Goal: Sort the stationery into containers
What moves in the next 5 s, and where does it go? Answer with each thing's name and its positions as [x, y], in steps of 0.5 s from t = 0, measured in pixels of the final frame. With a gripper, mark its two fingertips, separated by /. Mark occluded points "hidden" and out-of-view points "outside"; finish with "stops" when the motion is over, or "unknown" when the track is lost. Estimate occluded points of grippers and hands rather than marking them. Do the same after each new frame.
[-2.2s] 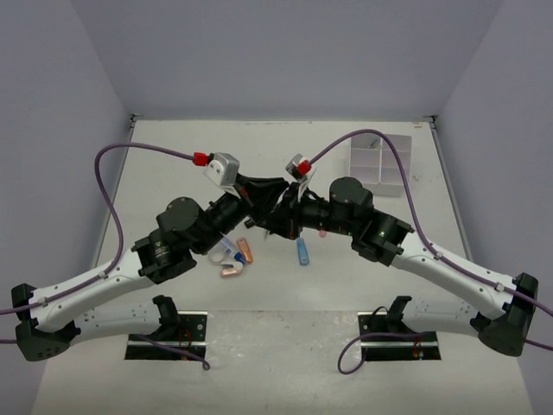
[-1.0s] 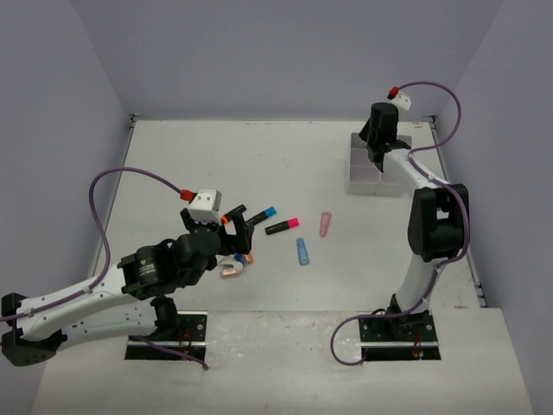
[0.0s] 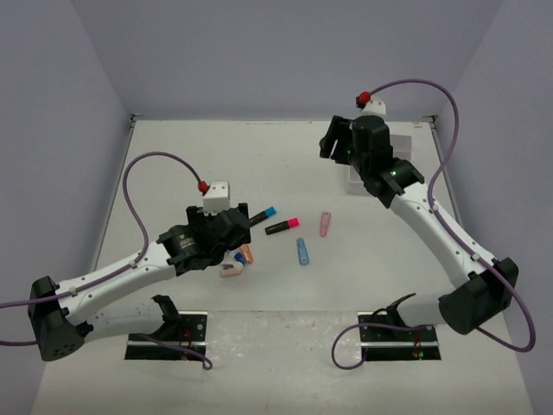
pink translucent correction tape: [325, 224] [325, 224] [325, 222] [345, 187] [365, 150] [365, 154] [365, 157] hidden hidden hidden hidden
blue translucent correction tape: [302, 252] [302, 252] [302, 252] [302, 252] [302, 252] [302, 252] [302, 252] [302, 252] [302, 252] [318, 224] [343, 178]
robot's left gripper: [208, 226]/[241, 224] [219, 221]/[252, 222] [221, 231]/[252, 235] [213, 230]/[244, 235] [213, 233]/[244, 239] [213, 232]/[243, 238] [215, 234]/[245, 241] [204, 233]/[235, 237] [181, 226]/[214, 227] stops
robot's right gripper: [324, 142]/[345, 146] [323, 222]/[338, 224] [324, 223]/[328, 224] [340, 192]/[345, 194] [360, 152]/[363, 156] [357, 155]/[358, 160] [356, 152]/[359, 165] [328, 161]/[337, 168] [297, 245]/[314, 244] [300, 251]/[305, 251] [339, 180]/[343, 183]

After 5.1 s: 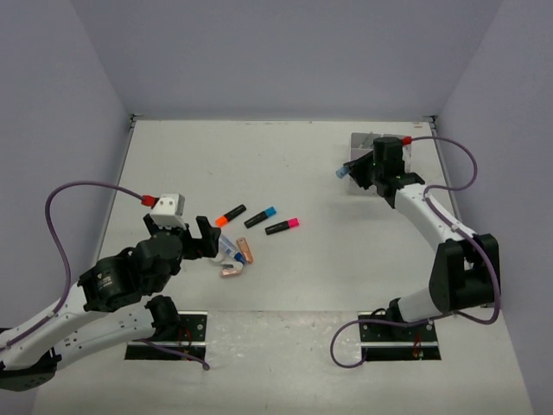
blue translucent correction tape: [348, 169] [353, 154] hidden hidden hidden hidden hidden hidden hidden hidden hidden
orange translucent correction tape: [245, 251] [245, 251] [245, 251] [245, 251] [245, 251] [245, 251] [246, 250] [247, 248] [303, 209] [365, 158] [361, 160]
robot's left gripper: [185, 226]/[219, 228] [184, 226]/[217, 228] [183, 226]/[216, 228] [181, 226]/[214, 227] [158, 229]/[191, 223] stops
robot's right gripper: [346, 167]/[349, 171] [353, 152]/[354, 157] [358, 154]/[359, 161] [352, 137]/[357, 151] [252, 220]/[262, 219] [243, 248]/[254, 245] [243, 249]/[253, 246] [247, 249]/[253, 247] [317, 179]/[323, 182] [365, 155]/[366, 161] [359, 153]/[360, 165]

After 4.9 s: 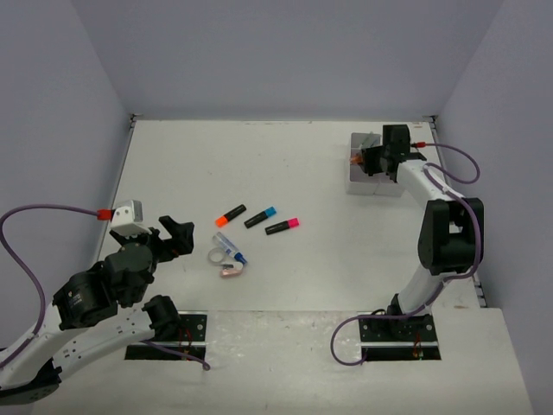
pink-capped black highlighter: [282, 227] [282, 227] [282, 227] [282, 226] [282, 224] [297, 244] [318, 242] [345, 209] [393, 150] hidden hidden
robot's left gripper: [159, 229]/[191, 223] [159, 229]/[191, 223] [243, 202]/[275, 211] [274, 214]/[291, 232] [280, 224]/[284, 228] [290, 244]/[295, 249] [321, 236]/[326, 241] [311, 223]/[332, 245] [259, 227]/[287, 242] [248, 232]/[276, 247] [245, 234]/[273, 249]
robot's right gripper: [360, 156]/[360, 162] [357, 144]/[360, 159] [339, 184]/[355, 189] [347, 216]/[366, 218] [348, 219]/[365, 220] [328, 219]/[341, 221] [324, 221]/[334, 223] [333, 216]/[336, 217] [411, 135]/[413, 138] [427, 130]/[429, 133] [418, 136]/[419, 139]

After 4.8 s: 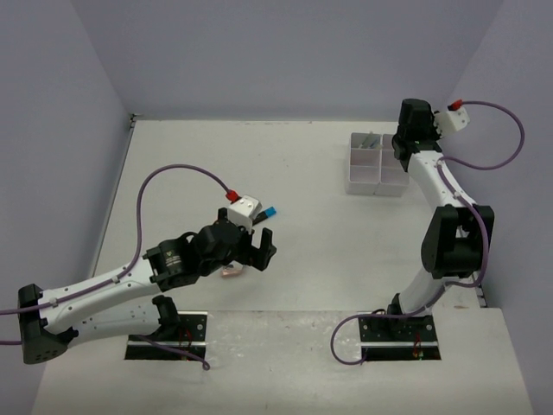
blue-capped black highlighter: [260, 217] [260, 217] [260, 217] [261, 219] [264, 227] [285, 227] [301, 221] [302, 220] hidden hidden hidden
robot's left gripper: [247, 234]/[275, 249] [244, 230]/[273, 244] [251, 191]/[279, 202] [252, 215]/[270, 225] [261, 223]/[263, 223] [296, 225]/[299, 228] [303, 226]/[306, 230] [292, 218]/[310, 239] [238, 211]/[267, 226] [225, 215]/[255, 230] [225, 217]/[254, 231]
robot's right gripper: [423, 129]/[424, 131] [412, 131]/[421, 147] [375, 119]/[391, 134] [346, 186]/[363, 191] [339, 196]/[353, 198] [310, 219]/[320, 222] [306, 219]/[312, 220] [317, 201]/[319, 202] [403, 141]/[405, 144] [415, 143]/[416, 146] [407, 132]/[414, 150]

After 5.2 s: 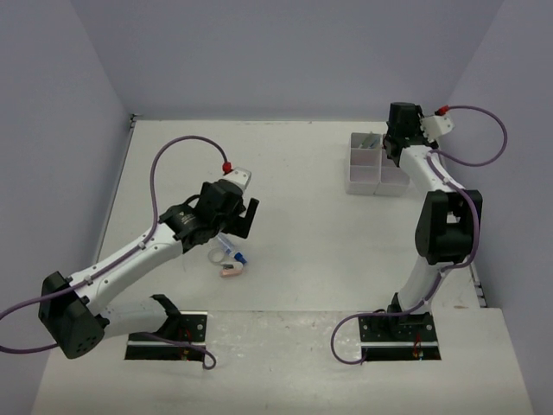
orange-capped black highlighter: hidden [231, 215] [231, 214] [234, 209] [262, 208] [277, 210] [282, 206] [293, 219] [305, 239] [301, 247] [302, 238]
robot's left gripper: [216, 212]/[246, 223] [209, 200]/[238, 204] [220, 215]/[236, 217] [231, 211]/[237, 212] [259, 210]/[264, 209] [277, 211]/[280, 207] [281, 208]/[284, 203] [271, 200]/[293, 194] [283, 225]/[282, 252] [292, 240]/[288, 256] [293, 238]/[293, 240]
robot's right gripper: [403, 126]/[413, 148] [342, 117]/[366, 130] [323, 173]/[345, 176] [321, 189]/[341, 188] [292, 230]/[305, 228] [284, 217]/[296, 215] [283, 213]/[284, 213] [305, 216]/[307, 215] [318, 248]/[319, 246] [310, 252]/[311, 249] [303, 244]/[305, 237]

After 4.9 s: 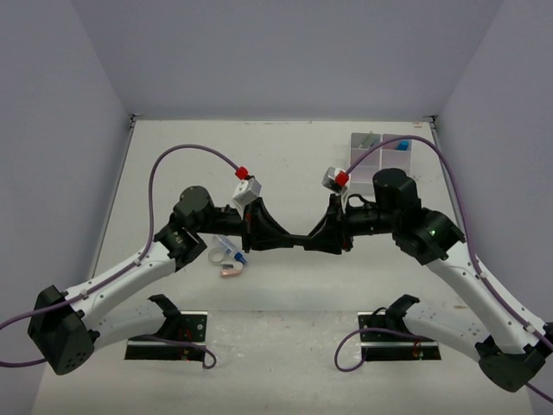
orange-capped black highlighter: [302, 241] [299, 218] [298, 212] [332, 174] [391, 138] hidden hidden hidden hidden hidden [387, 145]
robot's left gripper: [293, 240]/[293, 242] [287, 222]/[287, 224] [286, 218]/[286, 219] [279, 191]/[294, 196] [217, 211]/[246, 211] [210, 217]/[240, 221] [204, 219]/[235, 222] [177, 231]/[210, 222] [143, 228]/[175, 213] [122, 232]/[153, 212] [129, 224]/[161, 207]
robot's right gripper: [304, 245]/[306, 239] [303, 220]/[308, 210] [304, 204]/[306, 201] [335, 170]/[337, 170] [410, 133]/[412, 135] [412, 130]/[413, 132] [398, 133]/[404, 142] [343, 122]/[362, 130] [234, 245]/[243, 237] [207, 259]/[214, 253] [210, 265]/[215, 259]

